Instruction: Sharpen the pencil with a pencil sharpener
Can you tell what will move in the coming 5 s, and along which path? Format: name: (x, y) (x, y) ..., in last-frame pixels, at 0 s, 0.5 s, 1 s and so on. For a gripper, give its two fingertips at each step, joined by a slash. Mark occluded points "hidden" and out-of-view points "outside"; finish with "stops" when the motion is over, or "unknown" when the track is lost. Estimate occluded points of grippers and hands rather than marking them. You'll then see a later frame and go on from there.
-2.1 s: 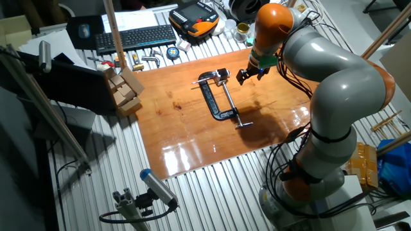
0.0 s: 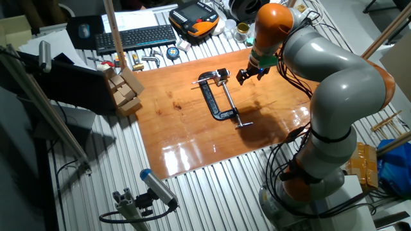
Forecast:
gripper: (241, 83)/(257, 79) (241, 83)/(257, 79) (242, 83)/(256, 79) (245, 83)/(252, 81) (247, 82)/(249, 82) (247, 82)/(247, 82) (247, 83)/(247, 83) (246, 84)/(246, 84) (245, 84)/(245, 84) (244, 83)/(244, 83) (243, 80)/(243, 80)

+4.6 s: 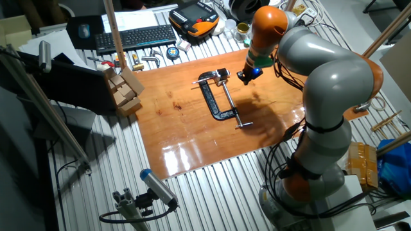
gripper: (245, 83)/(245, 83) (243, 80)/(243, 80) (243, 80)/(243, 80) (242, 79)/(242, 79) (242, 79)/(242, 79) (242, 79)/(242, 79) (242, 79)/(242, 79) (240, 78)/(240, 78) stops

